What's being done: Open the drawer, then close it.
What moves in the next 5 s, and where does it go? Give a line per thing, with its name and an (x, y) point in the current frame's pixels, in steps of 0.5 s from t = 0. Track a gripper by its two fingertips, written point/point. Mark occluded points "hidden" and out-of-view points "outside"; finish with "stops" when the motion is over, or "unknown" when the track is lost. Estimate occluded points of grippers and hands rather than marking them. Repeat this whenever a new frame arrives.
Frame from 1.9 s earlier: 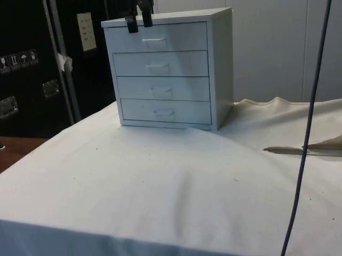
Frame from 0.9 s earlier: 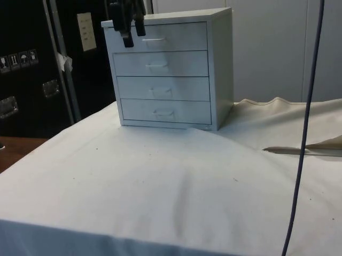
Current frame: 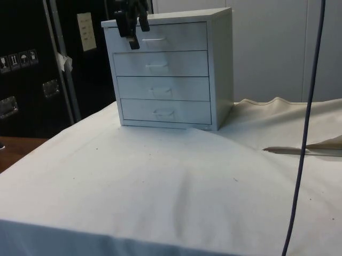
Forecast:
black two-finger gripper: (135, 48)/(146, 30) (138, 48)/(148, 27) (143, 56)/(152, 34) (144, 58)/(154, 35) (144, 60)/(154, 37) (144, 61)/(155, 38) (143, 63)/(154, 38) (148, 57)/(152, 45) (150, 49)/(151, 45) (146, 49)/(147, 45) (141, 49)/(142, 45)

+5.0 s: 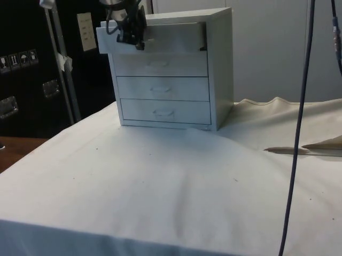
white metal drawer with handle: (151, 38) (147, 40) (143, 42) (141, 43) (139, 45) (140, 46) (142, 53) (143, 58) stops
black two-finger gripper: (141, 49)/(142, 45) (133, 52)/(134, 48) (125, 55)/(126, 51) (120, 57)/(121, 53) (115, 59)/(116, 54) (110, 67)/(119, 43) (100, 75)/(113, 42) (94, 89)/(109, 55) (94, 100)/(110, 66) (97, 100)/(111, 74) (102, 95)/(110, 82)

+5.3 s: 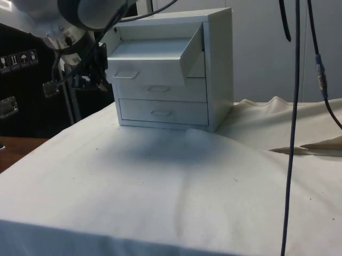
white metal drawer with handle: (143, 58) (143, 58) (143, 58) (143, 57) (143, 55) (144, 53) (145, 52) (146, 47) (148, 44) (149, 42) (152, 40)
black two-finger gripper: (105, 90)/(107, 87) (114, 85)/(115, 82) (121, 78)/(123, 75) (124, 71)/(125, 68) (125, 65)/(127, 62) (127, 63)/(129, 59) (130, 61)/(131, 58) (132, 52)/(134, 49) (136, 45)/(137, 42) (141, 42)/(143, 38) (148, 41)/(149, 37)

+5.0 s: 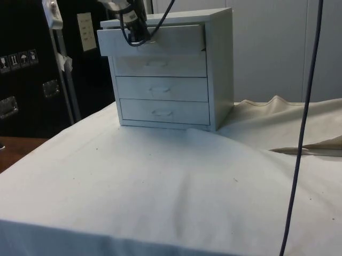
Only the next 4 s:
black two-finger gripper: (148, 41)/(149, 37) (155, 37)/(156, 34) (159, 36)/(161, 33) (162, 35)/(163, 32) (160, 37)/(161, 34) (155, 43)/(156, 39) (148, 49)/(150, 45) (142, 52)/(144, 49) (136, 54)/(138, 51)

